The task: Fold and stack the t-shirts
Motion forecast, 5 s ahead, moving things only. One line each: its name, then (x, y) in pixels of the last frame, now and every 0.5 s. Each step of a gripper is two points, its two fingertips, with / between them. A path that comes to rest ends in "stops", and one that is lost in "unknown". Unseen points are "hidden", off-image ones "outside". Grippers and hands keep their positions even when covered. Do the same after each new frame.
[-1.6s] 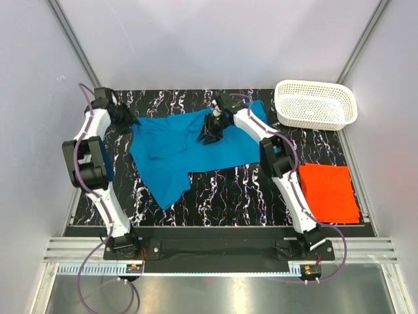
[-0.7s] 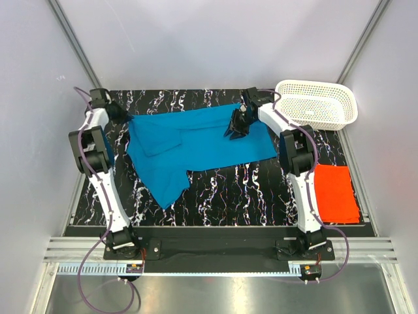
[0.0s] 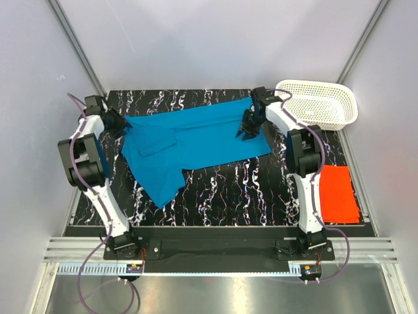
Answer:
robot's left gripper: (126, 132)/(132, 126) (143, 174)/(150, 168) (143, 202)/(150, 195) (151, 192)/(152, 191) (150, 195)/(150, 195) (149, 197)/(149, 197) (147, 197)/(147, 197) (147, 196)/(147, 196) (141, 161)/(141, 161) (133, 142)/(133, 142) (133, 135)/(133, 135)
robot's right gripper: (237, 137)/(243, 140) (258, 141)/(271, 147) (260, 151)/(274, 158) (261, 152)/(275, 159) (266, 151)/(274, 157) (264, 150)/(271, 156) (267, 155)/(267, 155) (270, 164)/(270, 164) (266, 136)/(266, 136) (263, 132)/(263, 132) (262, 129)/(262, 129)

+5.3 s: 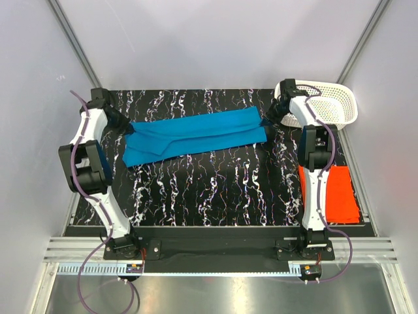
robot's left gripper: (134, 131)/(134, 131) (136, 131)/(136, 131) (130, 131)/(136, 125) (134, 143)/(138, 140) (136, 153)/(139, 150) (136, 159)/(139, 156) (137, 153)/(141, 149) (167, 147)/(169, 145) (167, 147)/(170, 143) (177, 133)/(178, 133) (178, 137)/(178, 137)
robot's right gripper: (261, 125)/(261, 125) (259, 122)/(259, 123) (256, 118)/(262, 121) (249, 126)/(252, 128) (254, 134)/(254, 134) (258, 145)/(259, 145) (258, 140)/(260, 140) (257, 135)/(260, 136) stops

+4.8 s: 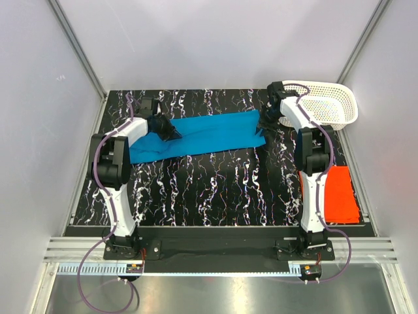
robot's left gripper: (181, 136)/(181, 136) (178, 135)/(178, 135) (177, 133)/(178, 132) (184, 129)/(185, 128) (185, 138)/(186, 138) (181, 136)/(183, 135) (180, 135)/(183, 134) (166, 136)/(170, 134) (140, 159)/(144, 155) (140, 161)/(144, 157) (141, 152)/(145, 147)
robot's right gripper: (256, 134)/(260, 136) (255, 138)/(259, 139) (255, 139)/(259, 140) (255, 140)/(259, 141) (255, 141)/(259, 143) (255, 141)/(259, 143) (255, 141)/(260, 143) (258, 137)/(264, 139) (254, 130)/(264, 133) (250, 140)/(260, 142) (252, 153)/(262, 155)

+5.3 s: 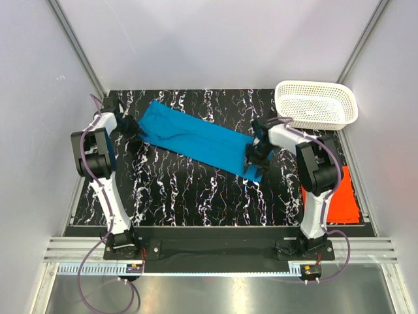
blue t-shirt: (203, 141) (199, 152) (199, 151) (199, 149) (200, 146) (198, 147) (194, 153) stops
robot's left gripper: (142, 139)/(146, 135) (140, 134)/(147, 128) (152, 138)/(160, 131) (173, 148)/(181, 142) (175, 134)/(183, 129) (171, 134)/(179, 130) (176, 135)/(183, 132) (161, 136)/(170, 132) (163, 206)/(175, 198) (162, 215)/(174, 206) (164, 213)/(173, 206)
robot's right gripper: (244, 175)/(255, 177) (210, 199)/(222, 199) (221, 178)/(237, 177) (238, 190)/(257, 189) (230, 180)/(247, 175) (218, 182)/(233, 176) (195, 203)/(211, 200) (201, 191)/(219, 188) (225, 205)/(237, 207) (218, 209)/(228, 213) (217, 210)/(227, 214)

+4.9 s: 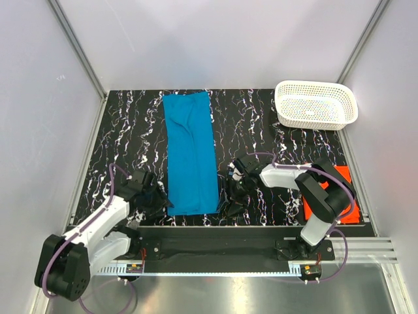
blue t-shirt: (191, 154) (191, 154) (191, 154) (191, 154) (191, 153) (191, 151) (191, 148) (190, 141) (190, 133) stops
robot's left gripper: (164, 213)/(172, 206) (166, 212)/(172, 207) (170, 212)/(174, 209) (171, 212)/(172, 211) (170, 214)/(170, 214) (170, 215)/(170, 214) (171, 180)/(171, 180) (163, 143)/(163, 143) (167, 134)/(167, 134) (169, 136)/(169, 136) (157, 129)/(162, 123)
robot's right gripper: (217, 210)/(228, 214) (214, 209)/(223, 213) (213, 208)/(222, 212) (217, 209)/(219, 210) (220, 211)/(220, 211) (222, 215)/(222, 215) (216, 170)/(216, 170) (211, 139)/(211, 139) (212, 131)/(212, 131) (214, 132)/(214, 132) (217, 118)/(221, 123)

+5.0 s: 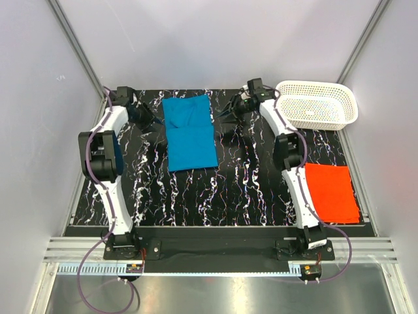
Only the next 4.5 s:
blue t-shirt: (190, 133) (190, 133) (190, 133) (190, 133) (190, 133) (190, 133) (190, 133) (196, 136) (202, 153) (209, 172)
robot's left gripper: (157, 129)/(162, 123) (159, 164)/(168, 155) (168, 176)/(174, 164) (171, 173)/(173, 163) (172, 169)/(173, 167) (173, 169)/(173, 167) (173, 168)/(173, 167) (176, 169)/(176, 169) (186, 199)/(186, 199) (186, 212)/(186, 212)
robot's right gripper: (217, 118)/(221, 123) (217, 143)/(225, 149) (214, 164)/(221, 170) (214, 158)/(220, 165) (216, 161)/(218, 164) (215, 161)/(218, 166) (215, 164)/(217, 166) (221, 168)/(221, 168) (235, 193)/(235, 193) (238, 213)/(238, 213)

